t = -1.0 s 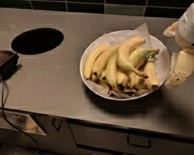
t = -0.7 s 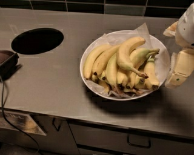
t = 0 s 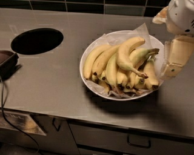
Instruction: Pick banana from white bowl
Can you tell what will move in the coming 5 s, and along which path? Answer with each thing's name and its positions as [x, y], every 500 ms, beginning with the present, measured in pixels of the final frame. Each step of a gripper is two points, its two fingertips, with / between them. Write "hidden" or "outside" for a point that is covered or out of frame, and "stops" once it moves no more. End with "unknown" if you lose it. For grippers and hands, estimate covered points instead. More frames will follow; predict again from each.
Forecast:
robot gripper: [162, 79]/[153, 21] [159, 76]/[145, 14] [155, 76]/[145, 15] [140, 76]/[144, 20] [137, 75]/[147, 20] [132, 76]/[145, 23] [123, 78]/[141, 29] [113, 81]/[137, 35] [107, 82]/[135, 41] [108, 80]/[135, 45] [108, 79]/[136, 47]

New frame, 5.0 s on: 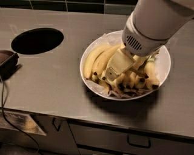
yellow banana: [128, 56] [128, 56] [128, 56] [129, 55] [131, 52] [134, 48] [135, 47] [157, 36] [158, 27] [157, 27] [153, 30]
robot gripper: [108, 79]/[136, 47] [110, 76]/[135, 49] [117, 70]/[129, 54] [119, 68]/[129, 54] [120, 65]/[129, 53] [122, 63]/[130, 50] [122, 61]/[129, 48] [149, 45]/[151, 36] [154, 33]/[155, 25] [153, 33]/[153, 25] [150, 36]/[150, 27]

